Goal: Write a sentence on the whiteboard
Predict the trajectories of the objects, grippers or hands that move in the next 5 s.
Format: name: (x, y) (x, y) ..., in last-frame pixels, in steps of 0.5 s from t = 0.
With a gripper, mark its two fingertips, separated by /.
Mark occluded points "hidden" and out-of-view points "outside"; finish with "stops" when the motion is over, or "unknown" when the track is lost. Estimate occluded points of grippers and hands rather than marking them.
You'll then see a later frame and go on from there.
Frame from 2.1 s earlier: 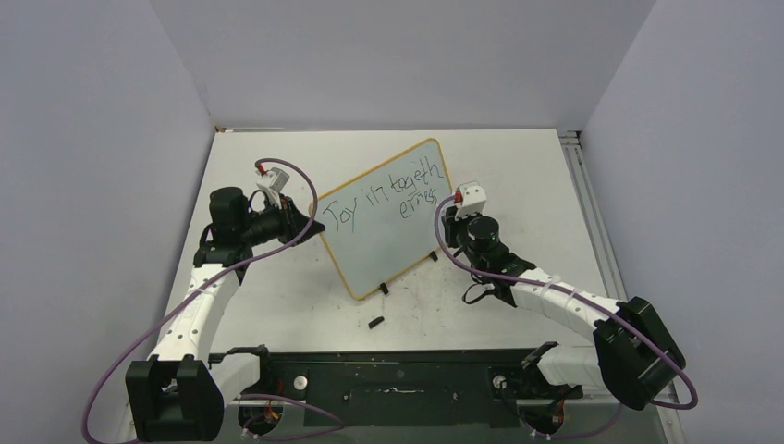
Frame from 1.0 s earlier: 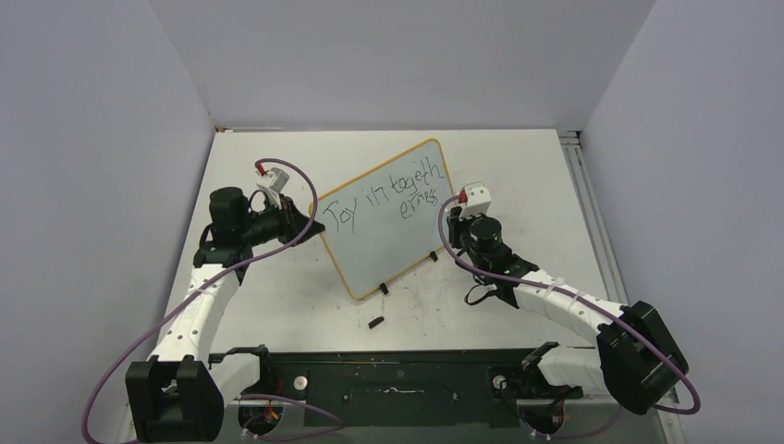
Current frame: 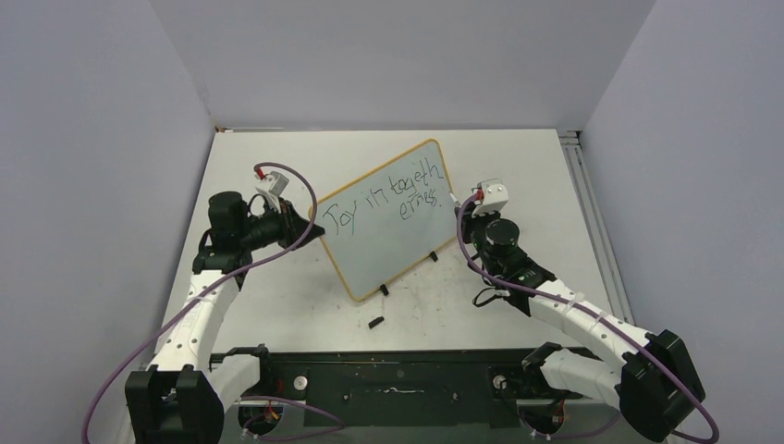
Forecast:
white marker pen: (459, 209) (463, 206) (464, 210) (465, 217) (468, 231) (470, 232) (470, 232) (468, 236) (447, 245) (424, 286) (420, 304)
black marker cap: (376, 323) (376, 323) (376, 323) (376, 323) hidden hidden hidden hidden hidden (378, 307) (381, 315)
robot's left gripper: (322, 228)/(323, 228) (315, 228)/(328, 233) (300, 227)/(322, 238) (334, 266)/(350, 281) (380, 309)/(393, 322) (373, 318)/(385, 328) (374, 320)/(382, 327) (384, 325)/(386, 327) (384, 292)/(385, 294) (376, 308)/(377, 311) (380, 315)/(380, 318)
robot's right gripper: (459, 208)/(464, 207) (463, 206)/(469, 205) (468, 205)/(474, 204) (466, 219)/(471, 217) (468, 233)/(473, 231) (471, 233)/(476, 232) (471, 234)/(476, 232) (470, 236)/(475, 234) (447, 245)/(452, 242) (429, 288)/(431, 285) (428, 300)/(428, 297)

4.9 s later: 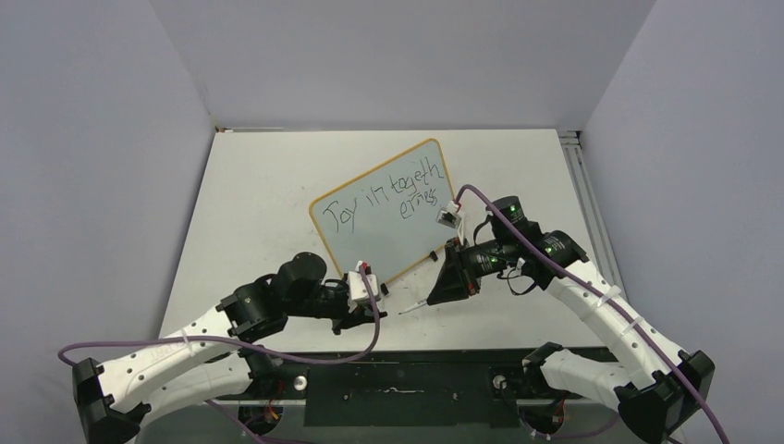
white marker pen: (420, 304) (418, 304) (416, 304) (414, 305) (414, 306) (413, 306) (412, 307) (408, 307) (403, 308) (396, 314) (389, 319)
black marker cap: (381, 315) (385, 317) (387, 317) (387, 316) (387, 316) (387, 316) (387, 315) (385, 314) (382, 316) (375, 320) (368, 325)
robot's right gripper: (428, 300)/(429, 297) (426, 300)/(427, 298) (424, 301)/(425, 299) (421, 301)/(422, 299) (421, 301)/(422, 299) (421, 301)/(422, 299) (420, 303)/(422, 301) (417, 303)/(418, 301) (404, 307)/(406, 304) (395, 313)/(396, 311) (386, 320)/(388, 318)

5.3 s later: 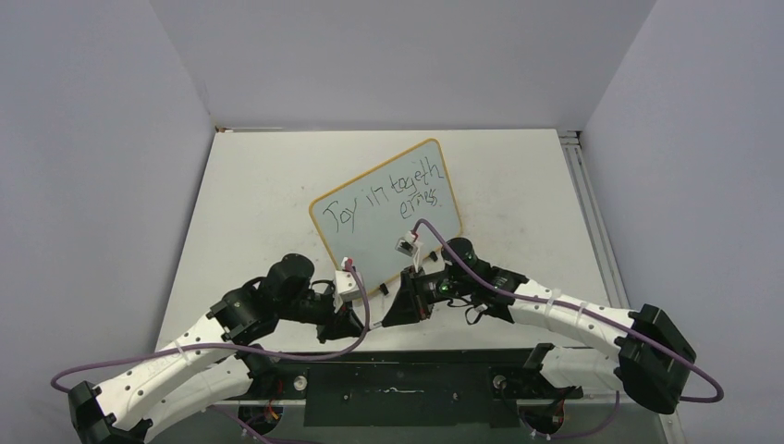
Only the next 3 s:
white marker pen: (385, 323) (383, 324) (381, 326) (410, 304) (439, 288) (454, 289) (461, 287)
black marker cap: (364, 329) (362, 330) (361, 332) (391, 309) (421, 289) (441, 280) (454, 266)
robot's left gripper: (364, 327)/(364, 330) (362, 329)/(363, 332) (362, 330)/(362, 333) (365, 300)/(371, 320) (312, 226)/(339, 243) (262, 217)/(298, 217) (226, 225)/(265, 212)
robot's right gripper: (382, 324)/(383, 322) (380, 326)/(381, 324) (379, 328)/(380, 325) (391, 312)/(393, 310) (439, 295)/(443, 295) (449, 287)/(466, 287) (472, 239)/(509, 241)

